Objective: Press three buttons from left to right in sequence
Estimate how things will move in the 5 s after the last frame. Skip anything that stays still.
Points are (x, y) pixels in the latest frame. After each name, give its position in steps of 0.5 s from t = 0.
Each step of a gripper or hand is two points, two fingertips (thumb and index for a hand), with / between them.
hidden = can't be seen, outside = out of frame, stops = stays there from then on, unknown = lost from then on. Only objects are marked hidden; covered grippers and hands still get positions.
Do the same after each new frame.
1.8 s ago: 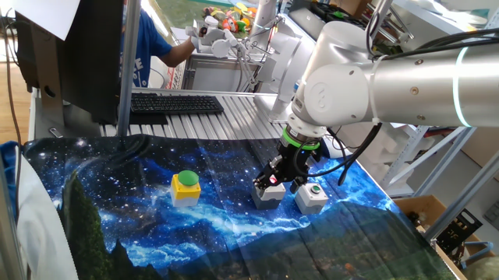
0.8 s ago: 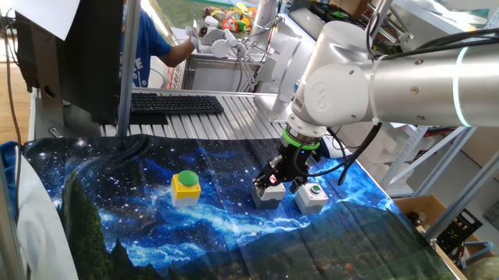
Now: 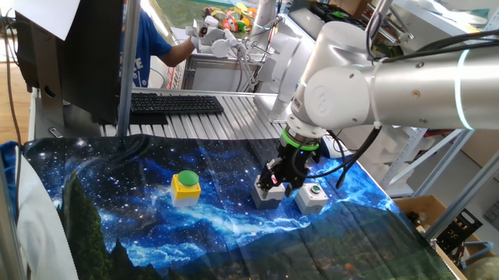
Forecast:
black robot gripper: (264, 198)/(287, 196) (273, 198)/(279, 197) (274, 198)/(278, 198) (276, 198)/(279, 198) (276, 198)/(279, 198) (276, 198)/(279, 198) (276, 198)/(279, 198) (276, 198)/(279, 198) (268, 192)/(271, 192) (267, 172)/(270, 172) (276, 156)/(279, 157)
white-gloved human hand: (198, 43)/(193, 30) (198, 42)/(195, 30) (198, 42)/(195, 30) (199, 42)/(195, 30) (199, 42)/(195, 30) (199, 42)/(195, 30) (199, 43)/(196, 30) (200, 43)/(196, 30) (196, 38)/(194, 26) (201, 32)/(199, 20) (210, 32)/(207, 21)

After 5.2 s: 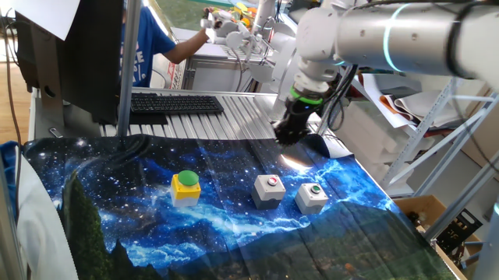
black robot gripper: (281, 153)/(283, 154) (305, 156)/(308, 157) (316, 163)/(318, 164) (315, 164)/(317, 165) stops
white-gloved human hand: (213, 34)/(210, 23) (219, 37)/(217, 26) (219, 38)/(217, 28) (219, 39)/(217, 29) (219, 40)/(217, 29) (219, 40)/(217, 30) (219, 40)/(217, 30) (218, 39)/(216, 27) (214, 37)/(210, 25) (201, 33)/(198, 21) (195, 33)/(193, 21)

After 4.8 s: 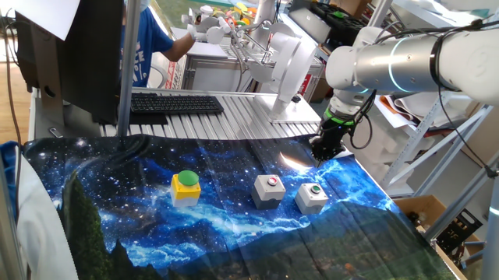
black robot gripper: (317, 167)/(319, 168) (317, 167)/(319, 168) (317, 167)/(319, 168) (317, 167)/(319, 168) (317, 167)/(319, 168) (313, 170)/(323, 171) (315, 175)/(327, 178) (317, 180)/(330, 183) (317, 182)/(331, 185) (317, 184)/(331, 187) (317, 186)/(331, 189)
white-gloved human hand: (196, 33)/(193, 21) (195, 33)/(193, 20) (192, 33)/(189, 20) (189, 33)/(187, 19) (189, 33)/(187, 19) (191, 34)/(189, 22) (193, 39)/(190, 26) (193, 40)/(191, 28) stops

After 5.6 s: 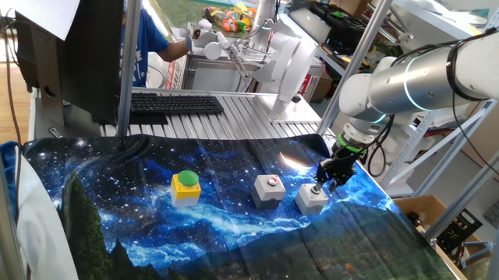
black robot gripper: (317, 189)/(331, 192) (320, 180)/(334, 184) (323, 172)/(337, 175) (322, 173)/(336, 175) (320, 173)/(334, 175) (319, 174)/(330, 176) (317, 174)/(327, 177) (312, 177)/(321, 179) (309, 176)/(318, 178) stops
white-gloved human hand: (193, 46)/(191, 33) (194, 39)/(192, 26) (195, 33)/(193, 19) (194, 33)/(192, 20) (193, 34)/(191, 21) (191, 34)/(189, 21) (189, 34)/(186, 21) (185, 35)/(182, 21) (182, 35)/(179, 21) (184, 34)/(180, 20) (195, 36)/(193, 23)

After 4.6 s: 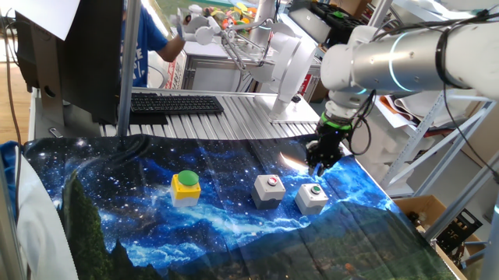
black robot gripper: (310, 174)/(318, 177) (310, 174)/(316, 177) (310, 173)/(315, 177) (310, 173)/(315, 177) (310, 173)/(315, 177) (307, 172)/(312, 177) (299, 170)/(304, 174) (287, 165)/(294, 169) (278, 163)/(285, 167) (273, 165)/(281, 170) (268, 166)/(277, 171)
white-gloved human hand: (184, 34)/(181, 20) (198, 36)/(196, 24) (212, 36)/(210, 25) (217, 38)/(215, 27) (217, 40)/(215, 30) (215, 42)/(212, 31) (208, 40)/(205, 29) (201, 38)/(198, 27) (194, 38)/(192, 26) (191, 40)/(188, 27) (188, 41)/(185, 29)

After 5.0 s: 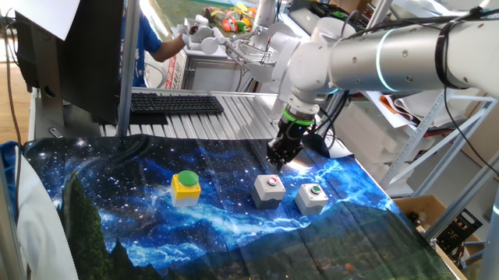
white-gloved human hand: (188, 41)/(185, 29) (188, 43)/(185, 30) (188, 43)/(185, 30) (185, 40)/(182, 26) (189, 23)/(188, 11) (197, 14)/(196, 2) (200, 12)/(199, 2) (200, 14)/(198, 2) stops

